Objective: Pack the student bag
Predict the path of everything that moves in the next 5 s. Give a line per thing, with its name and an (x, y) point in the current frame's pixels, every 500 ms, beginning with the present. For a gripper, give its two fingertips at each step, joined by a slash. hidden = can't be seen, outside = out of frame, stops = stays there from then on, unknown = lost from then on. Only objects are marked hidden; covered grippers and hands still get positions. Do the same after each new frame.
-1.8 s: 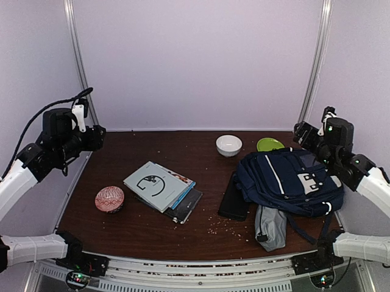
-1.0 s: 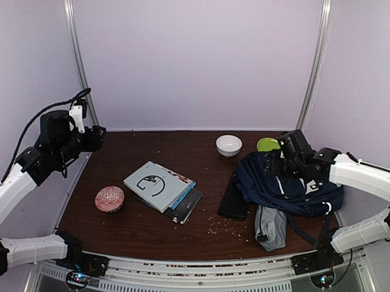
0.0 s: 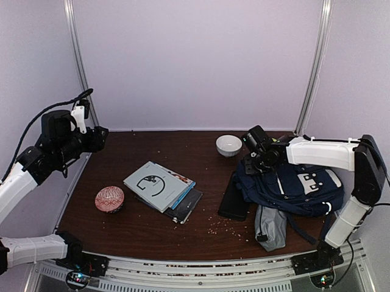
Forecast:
grey fabric pouch: (271, 226) (271, 226) (271, 226) (271, 226) (271, 226) (270, 228) (259, 217) (230, 174) (189, 149) (188, 156) (187, 159)
robot's left gripper: (90, 132)/(111, 131) (90, 131)/(111, 131) (91, 132)/(112, 131) (94, 133)/(115, 134) (96, 134)/(117, 135) (96, 135)/(117, 135) (96, 135)/(117, 135) (96, 135)/(117, 135) (97, 135)/(117, 136) stops
robot's right gripper: (251, 167)/(255, 167) (256, 156)/(256, 156) (264, 157)/(264, 157) (253, 166)/(262, 165) (256, 199)/(276, 193) (259, 226)/(277, 221) (265, 225)/(265, 225) (237, 165)/(238, 165) (188, 140)/(189, 140) (191, 150)/(192, 150) (179, 148)/(195, 147)

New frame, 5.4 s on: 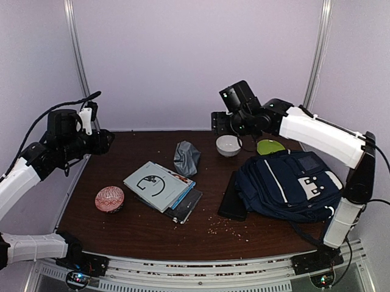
navy blue backpack: (290, 186) (290, 186) (290, 186) (286, 193) (282, 207) (278, 215) (278, 216) (278, 216) (277, 216) (266, 208) (250, 198)
robot's left gripper: (97, 135)/(117, 136) (97, 135)/(118, 136) (97, 135)/(118, 136) (97, 135)/(118, 136) (115, 139)/(134, 142) (161, 163)/(179, 174) (216, 169)/(235, 178) (236, 190)/(252, 198) (231, 200)/(244, 207) (233, 185)/(233, 185) (211, 167)/(215, 168)
robot's right gripper: (213, 125)/(234, 124) (243, 162)/(254, 160) (245, 166)/(251, 166) (249, 165)/(249, 165) (247, 201)/(247, 200) (248, 235)/(259, 226) (284, 193)/(300, 195) (285, 197)/(301, 200) (284, 196)/(300, 198) (284, 193)/(300, 195) (271, 192)/(288, 192)

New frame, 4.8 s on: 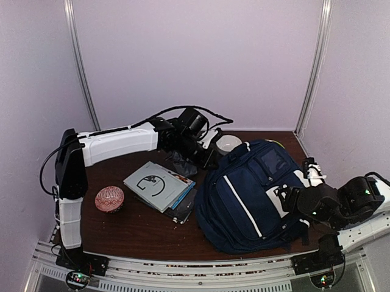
navy blue backpack: (252, 196) (250, 199) (250, 201) (250, 203) (247, 201) (246, 201) (246, 201) (246, 201) (244, 199) (243, 195) (242, 193)
robot's left gripper: (217, 168)/(217, 168) (202, 155)/(216, 159) (184, 205)/(202, 210) (202, 205)/(202, 205) (198, 189)/(198, 189) (196, 182)/(196, 182) (177, 186)/(177, 186) (171, 188)/(171, 188) (167, 188)/(167, 188) (188, 192)/(191, 193) (204, 189)/(214, 196)
robot's right gripper: (278, 192)/(295, 193) (265, 188)/(282, 188) (259, 192)/(275, 192) (252, 213)/(267, 208) (239, 237)/(249, 227) (229, 242)/(238, 231) (226, 243)/(233, 233) (226, 244)/(233, 234) (232, 234)/(232, 234) (237, 206)/(237, 206) (234, 195)/(234, 195)

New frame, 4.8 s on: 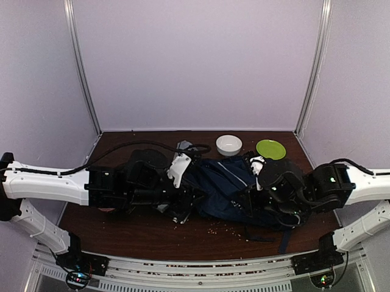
navy blue backpack: (242, 193) (243, 193) (238, 197) (235, 200) (234, 200) (233, 200) (233, 197) stops
robot's left gripper: (197, 187)/(208, 196) (208, 194)/(218, 200) (204, 200)/(215, 205) (173, 189)/(185, 193) (168, 193)/(180, 196) (163, 197)/(175, 201) (170, 200)/(182, 205) (194, 197)/(204, 201) (193, 202)/(204, 207) (191, 205)/(203, 210) (188, 203)/(196, 208)
robot's right gripper: (239, 194)/(239, 194) (225, 193)/(225, 193) (217, 196)/(217, 195) (199, 192)/(210, 188) (215, 238)/(223, 227) (211, 232)/(217, 226) (219, 217)/(219, 217) (222, 210)/(222, 209) stops

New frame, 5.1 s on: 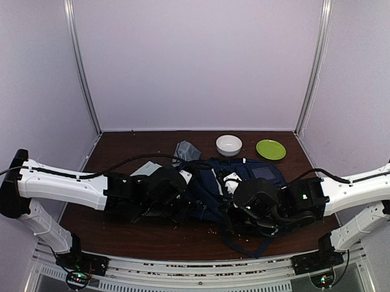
navy blue backpack: (235, 195) (235, 195) (235, 195) (238, 196) (241, 198) (243, 199) (243, 201) (243, 201) (246, 203) (250, 207) (254, 209)
robot's left gripper: (188, 203)/(196, 207) (194, 203)/(201, 208) (198, 207)/(203, 210) (199, 207)/(200, 208) (193, 205)/(194, 205) (187, 210)/(188, 210) (188, 210)/(189, 210) (187, 209)/(187, 210) (188, 209)/(188, 209) (192, 204)/(193, 204) (196, 213)/(197, 213)
robot's right gripper: (219, 208)/(220, 208) (219, 209)/(219, 209) (219, 209)/(219, 209) (221, 208)/(221, 208) (234, 218)/(234, 218) (241, 230)/(247, 226) (200, 210)/(214, 202) (197, 216)/(207, 211) (210, 215)/(210, 214) (240, 225)/(240, 225) (245, 250)/(245, 250)

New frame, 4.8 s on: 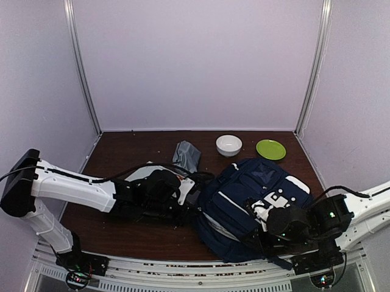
robot's left gripper: (197, 212)/(197, 212) (194, 217)/(194, 217) (191, 217)/(192, 217) (190, 218)/(190, 218) (190, 218)/(190, 218) (196, 210)/(196, 211) (198, 209)/(198, 209) (206, 199)/(206, 199) (180, 186)/(193, 192) (167, 197)/(183, 200) (163, 196)/(179, 198)
robot's right gripper: (243, 241)/(244, 241) (238, 251)/(247, 241) (209, 226)/(219, 220) (201, 229)/(205, 226) (204, 225)/(205, 224) (207, 226)/(208, 226) (218, 237)/(218, 237) (223, 244)/(223, 244) (215, 225)/(215, 225) (210, 181)/(214, 180) (202, 218)/(215, 209)

